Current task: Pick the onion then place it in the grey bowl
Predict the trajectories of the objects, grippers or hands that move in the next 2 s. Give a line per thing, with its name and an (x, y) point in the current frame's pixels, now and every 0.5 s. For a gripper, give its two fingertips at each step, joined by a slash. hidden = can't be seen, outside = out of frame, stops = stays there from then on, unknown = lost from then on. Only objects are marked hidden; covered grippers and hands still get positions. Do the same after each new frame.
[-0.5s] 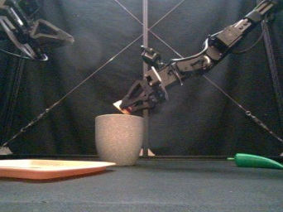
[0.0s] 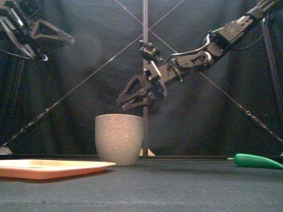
left gripper: (73, 40)/(72, 43) (73, 43)/(72, 46) (73, 47)/(72, 50) stops
right gripper: (118, 103)/(124, 108) (132, 62)/(134, 73) (170, 39)/(165, 54) (171, 38)/(166, 53) (172, 37)/(167, 52)

